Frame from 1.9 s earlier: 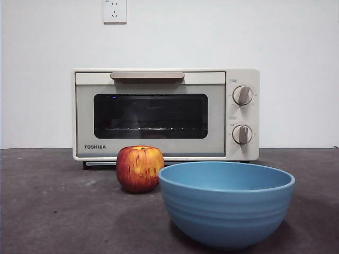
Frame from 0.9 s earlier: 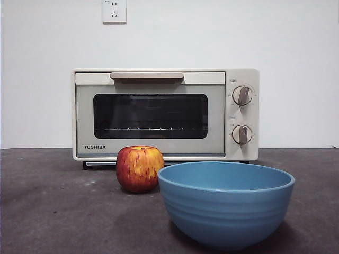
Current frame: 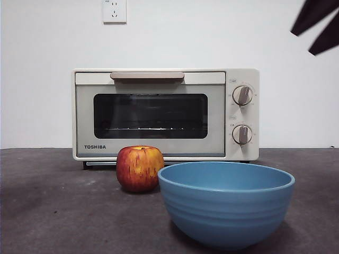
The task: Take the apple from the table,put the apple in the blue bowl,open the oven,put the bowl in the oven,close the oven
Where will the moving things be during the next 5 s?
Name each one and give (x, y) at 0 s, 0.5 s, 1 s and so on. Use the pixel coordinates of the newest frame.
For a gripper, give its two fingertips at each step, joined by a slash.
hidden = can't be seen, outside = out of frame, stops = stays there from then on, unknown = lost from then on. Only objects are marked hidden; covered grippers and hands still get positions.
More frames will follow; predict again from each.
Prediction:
red and yellow apple: (140, 169) (140, 169) (140, 169) (140, 169) (143, 169) (176, 98) (204, 92) (221, 169) (229, 186) (220, 193) (220, 193)
right gripper: (294, 33)/(312, 52) (212, 40)/(252, 74) (122, 104)/(171, 117) (113, 161)/(164, 162) (117, 175)/(166, 166) (147, 102)/(201, 101) (170, 96)/(232, 94) (181, 177)/(254, 164) (190, 193)/(262, 182) (182, 157)/(235, 160) (306, 107)/(335, 111)

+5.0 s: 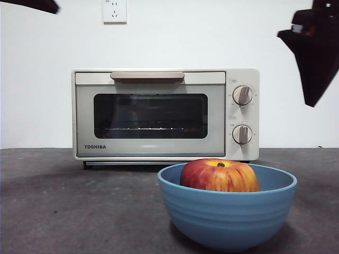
red and yellow apple: (220, 193) (220, 193) (220, 193) (220, 193) (220, 193) (220, 193) (220, 193) (220, 193) (223, 192) (199, 155) (172, 109)
blue bowl: (227, 204) (227, 204) (227, 204) (227, 204) (227, 204) (227, 204) (227, 204) (228, 204) (231, 204) (204, 170) (174, 118)
oven door with glass window: (150, 114) (150, 114) (150, 114) (150, 114) (148, 118) (144, 149) (142, 166) stops
left gripper: (56, 12)/(59, 9) (107, 42)/(110, 39) (128, 67)/(130, 65) (137, 72)/(140, 69) (141, 88)/(145, 85) (136, 103)/(141, 99) (93, 67)/(97, 64) (24, 59)/(29, 55) (10, 54)/(16, 50) (8, 53)/(14, 47) (12, 51)/(18, 46)
right gripper: (311, 105)/(338, 110) (317, 127)/(338, 132) (315, 135)/(338, 140) (313, 134)/(338, 140) (314, 135)/(338, 141) (306, 134)/(338, 140) (279, 131)/(323, 139) (259, 166)/(298, 170) (271, 192)/(286, 185) (249, 154)/(259, 149) (210, 111)/(214, 115)

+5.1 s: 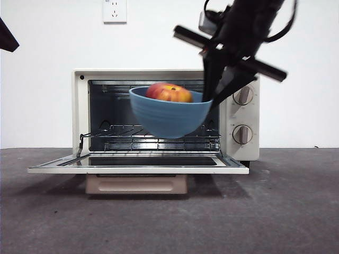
red and yellow apple: (169, 104) (171, 103) (180, 106) (176, 109) (174, 112) (174, 112) (174, 112) (174, 112) (175, 111) hidden hidden
blue bowl: (170, 111) (168, 108) (177, 112) (174, 115) (173, 116) (173, 116) (173, 116) (173, 116) (174, 113) (175, 107) (174, 112)
oven door with glass window: (142, 166) (142, 166) (142, 166) (142, 166) (142, 166) (142, 166) (142, 166) (142, 166) (144, 154) (149, 119) (151, 114)
left gripper: (13, 51)/(19, 46) (20, 48)/(26, 42) (23, 47)/(29, 41) (23, 47)/(29, 41) (24, 49)/(29, 43) (25, 55)/(29, 50) (36, 119)/(40, 115) (46, 174)/(49, 169) (59, 168)/(62, 164) (76, 129)/(79, 127) (80, 105)/(82, 103)
right gripper: (206, 105)/(209, 111) (198, 107)/(199, 115) (204, 111)/(205, 119) (198, 108)/(202, 116) (197, 92)/(206, 102) (210, 54)/(222, 62) outside (335, 1)/(338, 4) outside outside outside

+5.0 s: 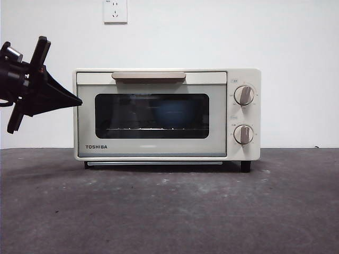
left gripper: (80, 104)/(82, 102) (69, 80)/(71, 77) (29, 47)/(33, 43) (11, 23)/(15, 18) (9, 21)/(13, 15) (8, 20)/(13, 15) outside outside outside outside outside
right gripper: outside outside (251, 5)/(263, 16) (253, 8)/(263, 16) (258, 7)/(263, 12) (259, 3)/(262, 6) stops

